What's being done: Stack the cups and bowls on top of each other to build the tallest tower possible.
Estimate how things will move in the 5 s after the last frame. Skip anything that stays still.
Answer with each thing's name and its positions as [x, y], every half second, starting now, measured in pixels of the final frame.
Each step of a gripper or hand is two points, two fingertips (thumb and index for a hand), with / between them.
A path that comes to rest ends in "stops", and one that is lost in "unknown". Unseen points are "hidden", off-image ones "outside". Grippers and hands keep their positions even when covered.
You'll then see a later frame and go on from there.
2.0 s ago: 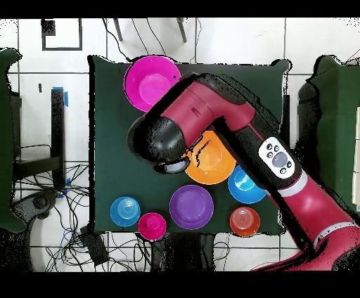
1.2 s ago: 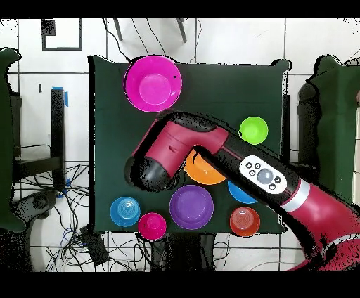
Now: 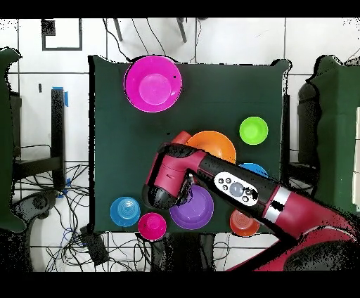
orange bowl: [210, 157] [210, 157] [209, 157] [206, 168] [210, 168] [210, 168] [210, 166] [210, 160] [211, 155] [212, 146] [212, 136]
small red cup: [180, 142] [180, 142] [180, 142] [182, 143] [184, 145] [185, 146] [185, 146] [183, 145] [185, 145] stops
gripper: [187, 175]/[197, 173] [192, 180]/[201, 178] [189, 180]/[198, 178] [185, 180]/[187, 179] [189, 178]/[189, 178] [188, 177]/[188, 177] [189, 175]/[189, 175] [188, 169]/[188, 169] [188, 163]/[188, 163] [187, 154]/[187, 154] [186, 143]/[186, 143]

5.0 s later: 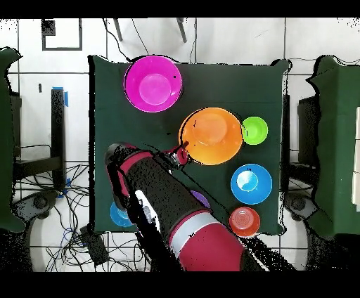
orange bowl: [212, 136] [206, 132] [193, 142] [169, 150] [158, 154] [159, 154] [163, 157] [167, 166] [169, 168] stops
small red cup: [186, 147] [186, 148] hidden [183, 151] [183, 152] [184, 153] [189, 157] [214, 163] [228, 169] stops
human hand on the left: outside outside outside outside [159, 21]/[158, 30] outside outside outside [202, 65]/[193, 67] outside [199, 68]/[189, 70]
human hand on the right: outside outside outside [161, 25]/[157, 32] [168, 22]/[163, 32] [187, 21]/[181, 37] outside outside outside outside outside
gripper: [186, 144]/[186, 144] [181, 140]/[181, 140] [170, 153]/[170, 153] [150, 164]/[150, 164] [140, 169]/[140, 169] [142, 167]/[142, 167] [148, 167]/[148, 167] [147, 170]/[147, 170] [148, 172]/[148, 172] [147, 171]/[147, 171] [138, 165]/[147, 168]

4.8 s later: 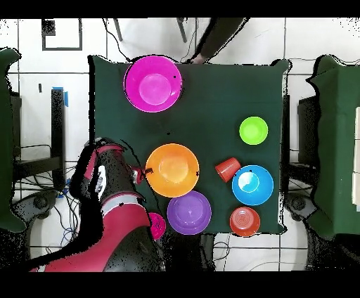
orange bowl: [172, 170] [166, 170] stops
human hand on the left: [199, 68]/[189, 70] outside outside outside outside outside outside outside outside outside [295, 46]/[293, 52]
gripper: [145, 168]/[148, 169] [134, 163]/[143, 166] [132, 165]/[141, 168] [131, 162]/[141, 166] [128, 155]/[139, 158] [132, 147]/[144, 148] [150, 130]/[162, 131] [170, 115]/[183, 115] [190, 103]/[202, 101] [209, 96]/[221, 93] [229, 104]/[242, 101]

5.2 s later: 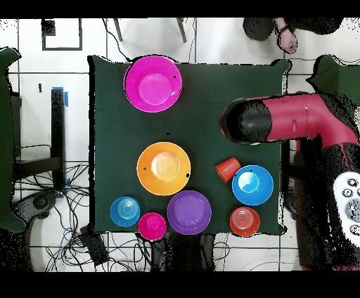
small red cup: [228, 169] [228, 169] [228, 169] [228, 169] [228, 169] [228, 169] [227, 168] [224, 164] [222, 164] [224, 164] [227, 165]
human hand on the left: [295, 46]/[293, 52] [316, 50]/[315, 58] [339, 49]/[341, 56] [297, 76]/[292, 83] [299, 93]/[296, 101] outside outside outside outside outside outside
gripper: [248, 116]/[262, 113] [262, 128]/[277, 126] [250, 153]/[263, 150] [230, 180]/[242, 179] [211, 189]/[222, 188] [207, 186]/[217, 182] [213, 187]/[222, 183] [226, 185]/[236, 181] [231, 183]/[242, 180] [231, 184]/[241, 182] [233, 186]/[244, 184]

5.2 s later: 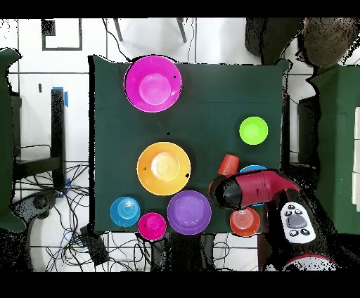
blue bowl: [254, 185] [254, 185] [246, 190] stops
human hand on the left: outside outside [311, 86]/[305, 93] [319, 108]/[317, 115] [320, 106]/[317, 114] [269, 81]/[263, 88] [227, 61]/[218, 67] outside outside outside [223, 55]/[217, 62]
human hand on the right: outside [297, 51]/[299, 57] [292, 47]/[295, 52] [311, 41]/[312, 48] [309, 43]/[310, 50] [278, 43]/[279, 51] [250, 46]/[250, 53] [241, 53]/[242, 59] [245, 51]/[245, 58] [259, 47]/[260, 53] [284, 32]/[283, 40]
gripper: [236, 187]/[246, 184] [240, 190]/[251, 188] [237, 197]/[247, 195] [236, 198]/[246, 196] [241, 194]/[252, 192] [244, 188]/[255, 187] [227, 188]/[238, 187] [207, 191]/[218, 189] [205, 194]/[216, 193] [212, 199]/[222, 198] [222, 198]/[232, 197]

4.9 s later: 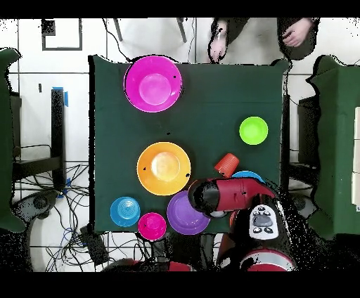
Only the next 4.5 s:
small red cup: [227, 165] [227, 165] [227, 165] [227, 165] [227, 165] [227, 166] [228, 167] [229, 165] [230, 167] [233, 171]
blue bowl: [245, 191] [245, 191] [246, 191] [246, 191] [250, 190] [255, 185] [257, 177] [263, 167] [284, 170] [285, 166]
gripper: [220, 198]/[230, 198] [225, 194]/[235, 193] [224, 192]/[234, 191] [221, 195]/[231, 194] [233, 193]/[233, 193] [236, 189]/[236, 189] [239, 184]/[239, 184] [244, 172]/[244, 172] [263, 174]/[263, 174] [262, 169]/[262, 169]

